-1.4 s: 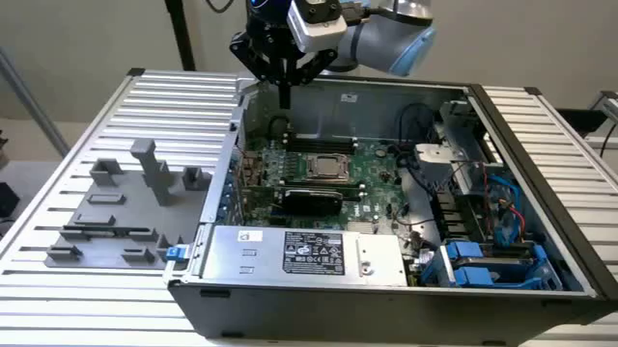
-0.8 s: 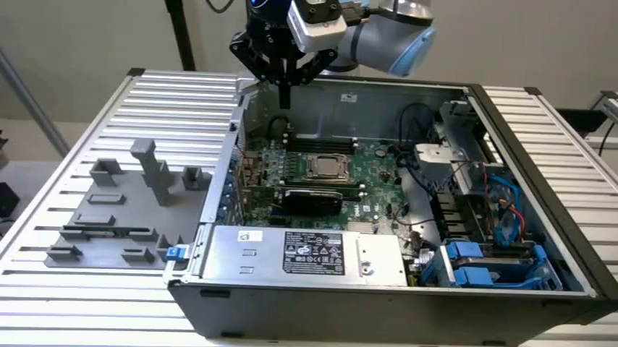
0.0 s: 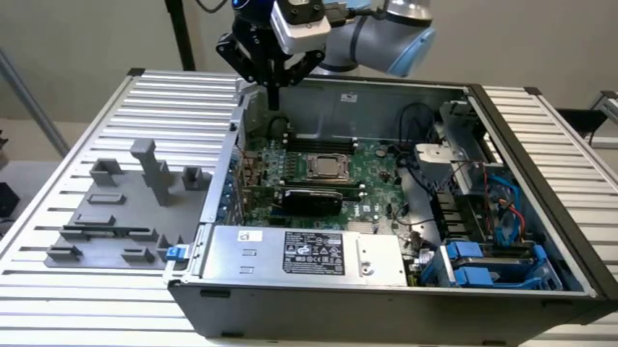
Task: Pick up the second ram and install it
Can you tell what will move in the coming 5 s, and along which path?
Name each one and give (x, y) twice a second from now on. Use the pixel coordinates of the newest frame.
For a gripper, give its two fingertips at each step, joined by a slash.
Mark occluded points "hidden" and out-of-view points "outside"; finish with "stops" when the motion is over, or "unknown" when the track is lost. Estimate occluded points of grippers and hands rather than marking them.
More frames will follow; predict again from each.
gripper: (276, 107)/(276, 107) (259, 110)/(259, 110) (242, 113)/(241, 113) (224, 116)/(224, 116) (206, 118)/(205, 118) (188, 120)/(187, 120) (170, 122)/(169, 122) (152, 124)/(151, 124) (133, 127)/(133, 127) (116, 129)/(115, 129) (98, 132)/(98, 132)

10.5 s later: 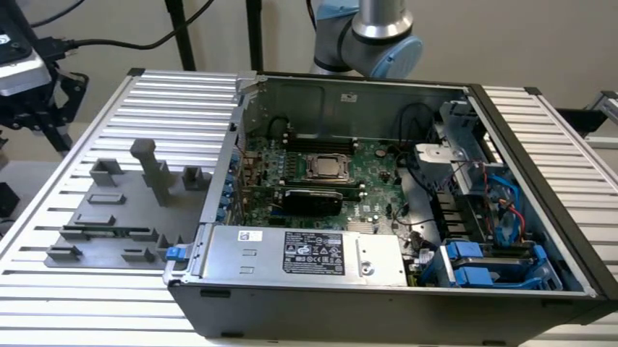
gripper: (67, 148)/(66, 148) (68, 149)/(68, 149) (69, 150)/(69, 150) (71, 151)/(70, 152) (72, 153)/(72, 153) (73, 154)/(73, 154) (75, 155)/(74, 155) (76, 157)/(75, 157) (77, 158)/(77, 158) stops

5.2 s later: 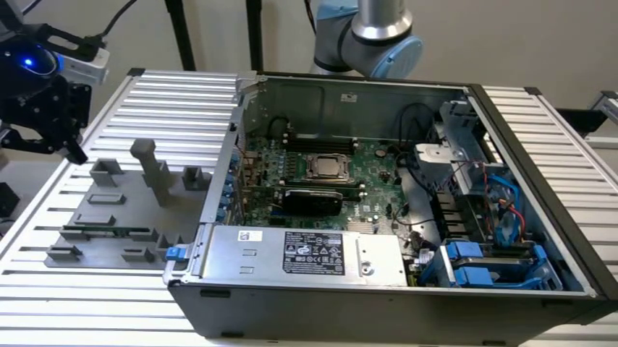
gripper: (79, 161)/(79, 161) (80, 162)/(80, 163) (80, 163)/(80, 164) (78, 167)/(78, 167) (77, 171)/(77, 171) (77, 174)/(76, 175) stops

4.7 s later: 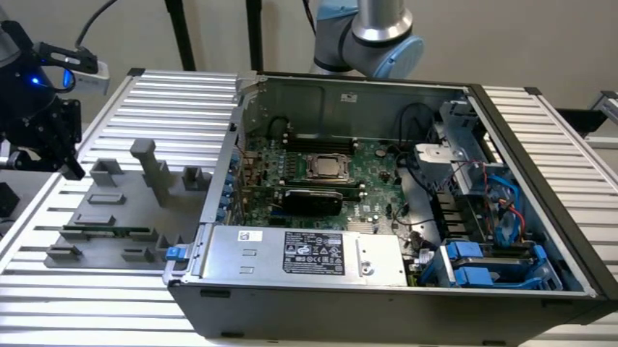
gripper: (76, 177)/(76, 177) (76, 177)/(76, 177) (76, 177)/(76, 177) (76, 177)/(76, 177) (76, 177)/(76, 177) (77, 177)/(76, 178) (85, 180)/(84, 181) (87, 187)/(87, 188) (90, 192)/(89, 193) (96, 191)/(89, 206) (99, 194)/(90, 212)

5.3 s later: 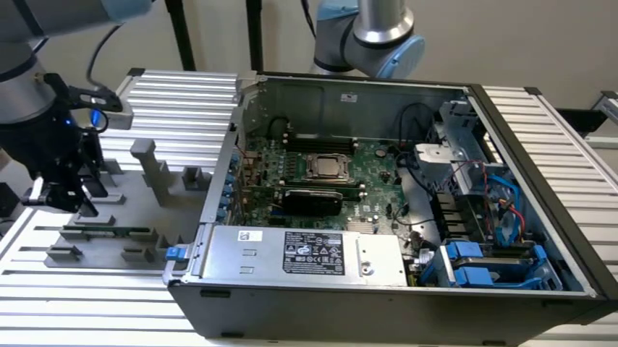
gripper: (100, 197)/(91, 215) (102, 202)/(94, 220) (105, 207)/(97, 225) (108, 211)/(100, 230) (110, 215)/(102, 233) (113, 218)/(105, 236) (115, 220)/(108, 238) stops

